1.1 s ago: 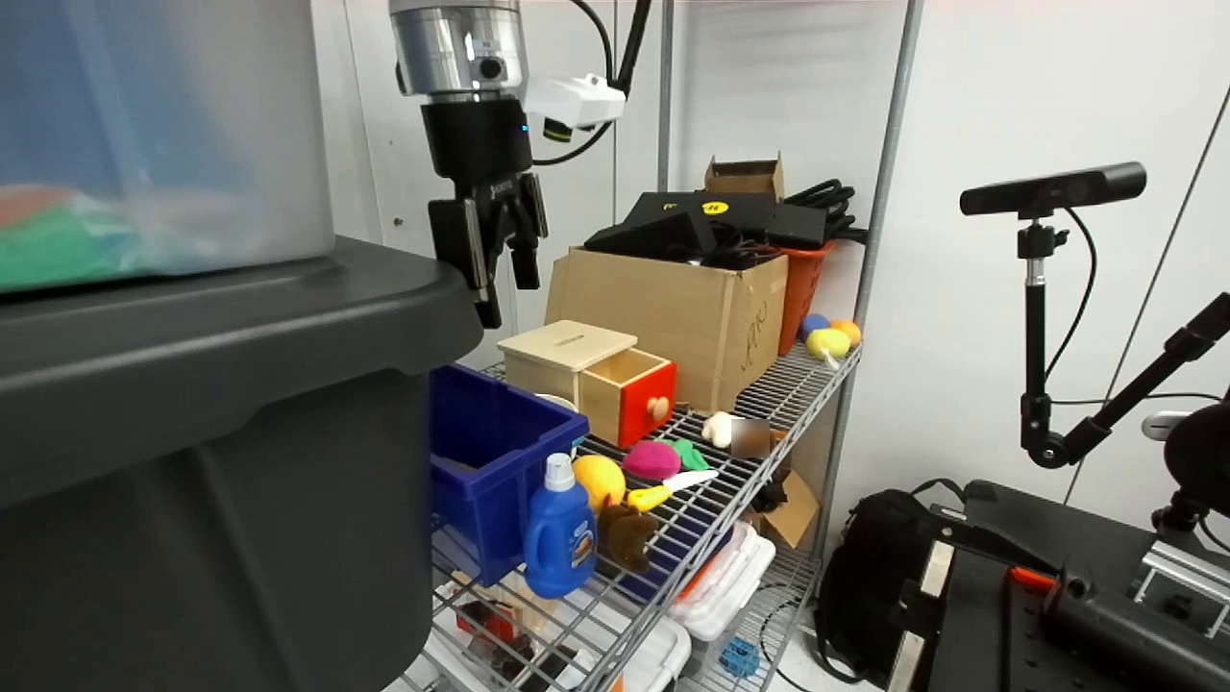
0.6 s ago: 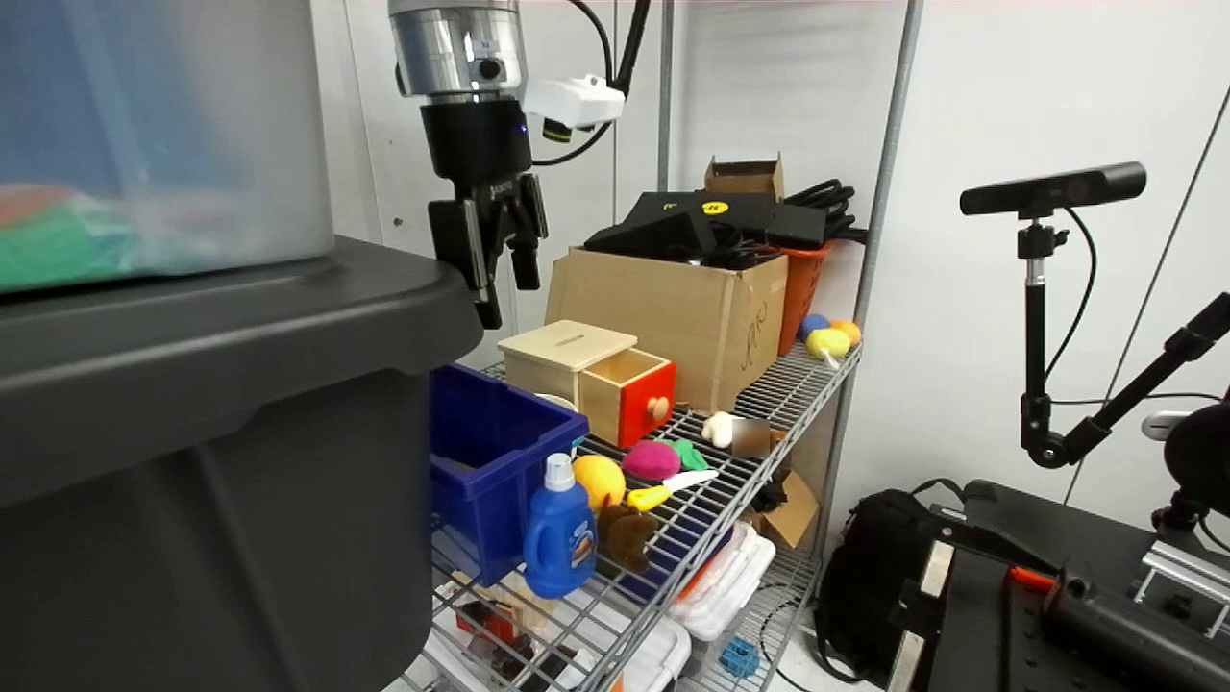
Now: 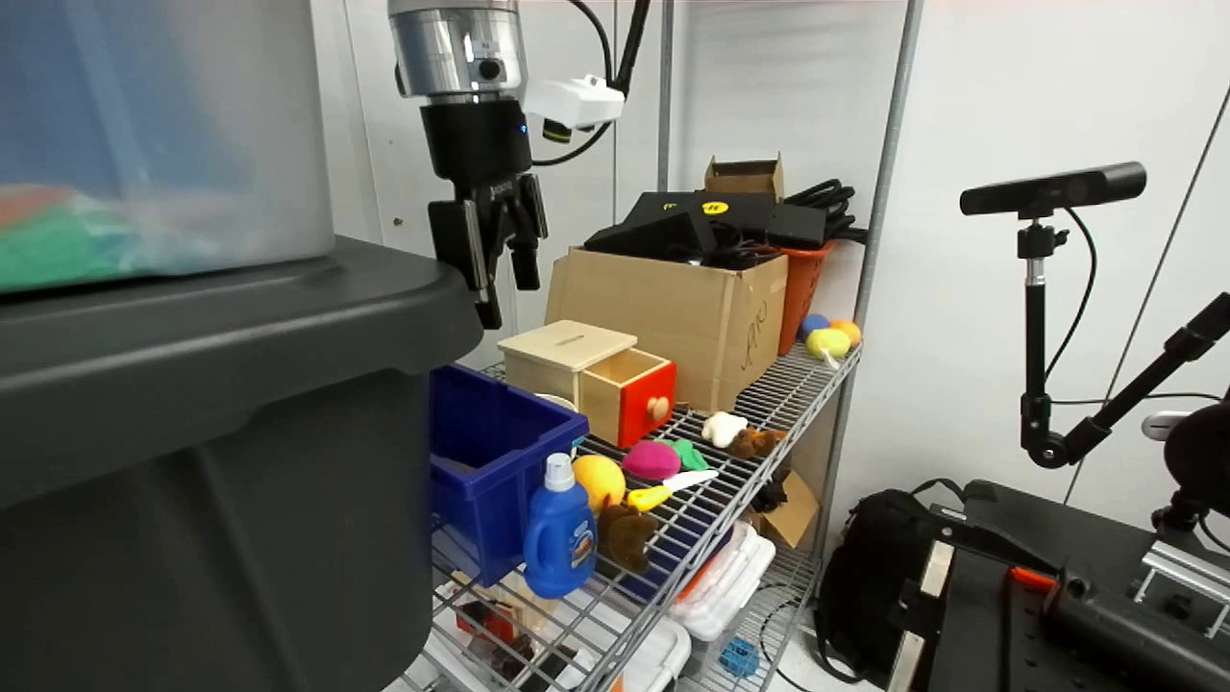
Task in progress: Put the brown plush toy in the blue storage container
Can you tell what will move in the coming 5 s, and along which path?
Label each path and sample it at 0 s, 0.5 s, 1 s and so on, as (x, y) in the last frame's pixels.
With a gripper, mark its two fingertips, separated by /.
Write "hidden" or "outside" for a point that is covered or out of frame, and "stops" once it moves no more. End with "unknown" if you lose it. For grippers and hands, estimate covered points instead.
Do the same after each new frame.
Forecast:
gripper: (528, 289)/(491, 325) (531, 293)/(495, 331) (541, 308)/(507, 347) (551, 320)/(518, 360) (576, 343)/(543, 388) (599, 344)/(565, 390) (625, 354)/(591, 402) (683, 374)/(649, 426) (727, 371)/(689, 424) (824, 369)/(780, 427) (830, 342)/(787, 399)

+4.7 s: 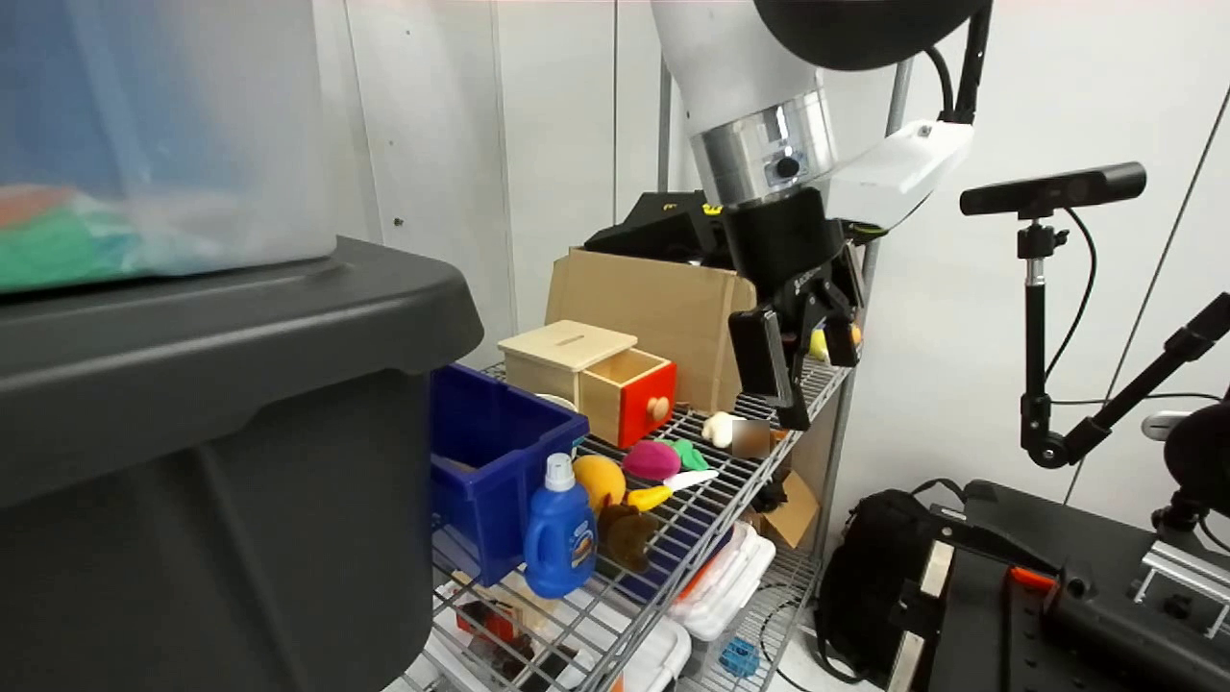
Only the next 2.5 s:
gripper: (840, 365)/(796, 424) (807, 320)/(763, 374) (775, 311)/(729, 359) (737, 299)/(691, 342) (724, 281)/(677, 323) (724, 283)/(677, 326)

